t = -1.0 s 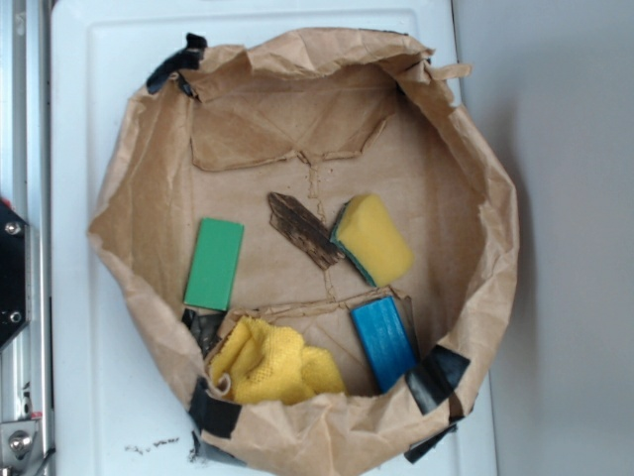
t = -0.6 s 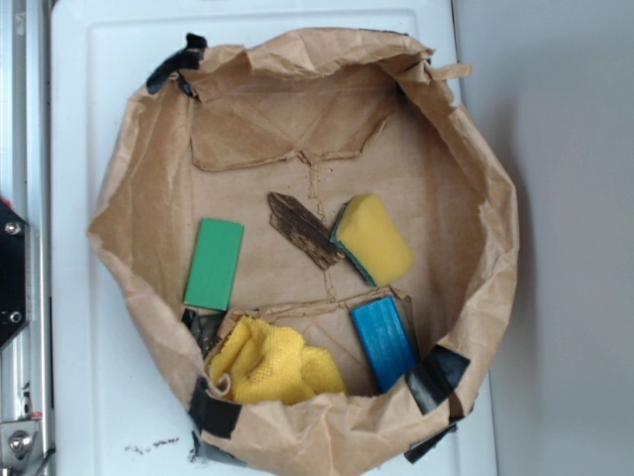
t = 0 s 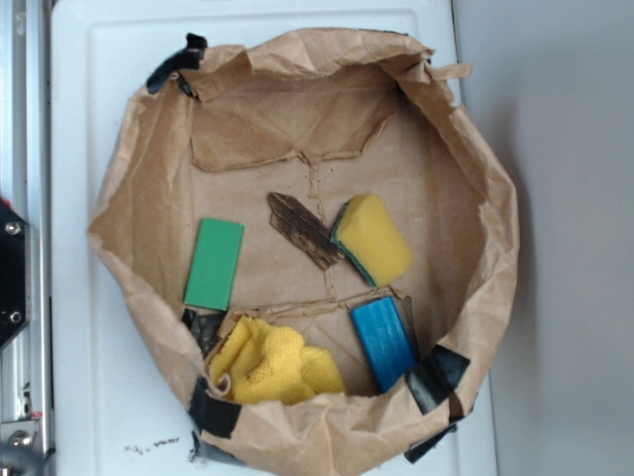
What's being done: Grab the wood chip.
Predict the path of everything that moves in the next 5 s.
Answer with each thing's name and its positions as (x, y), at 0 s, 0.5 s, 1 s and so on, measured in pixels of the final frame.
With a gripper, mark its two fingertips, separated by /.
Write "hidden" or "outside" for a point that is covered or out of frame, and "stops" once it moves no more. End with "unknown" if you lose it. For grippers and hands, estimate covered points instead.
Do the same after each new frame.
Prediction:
dark brown wood chip: (305, 230) (305, 230) hidden hidden (305, 230) (305, 230) (305, 230) hidden (302, 232) (296, 233) (291, 235)
yellow and green sponge: (371, 240) (371, 240) hidden hidden (371, 240) (371, 240) (374, 241) (382, 243) (396, 245) (387, 256) (371, 265)
robot's right gripper: outside (174, 278)/(124, 418) (316, 292)/(271, 428) (318, 293)/(273, 428) (341, 236)/(291, 348) (323, 178)/(287, 271) (349, 212)/(309, 294) (350, 229)/(313, 305) (354, 237)/(323, 303) (339, 257)/(321, 301) (333, 261)/(315, 306)

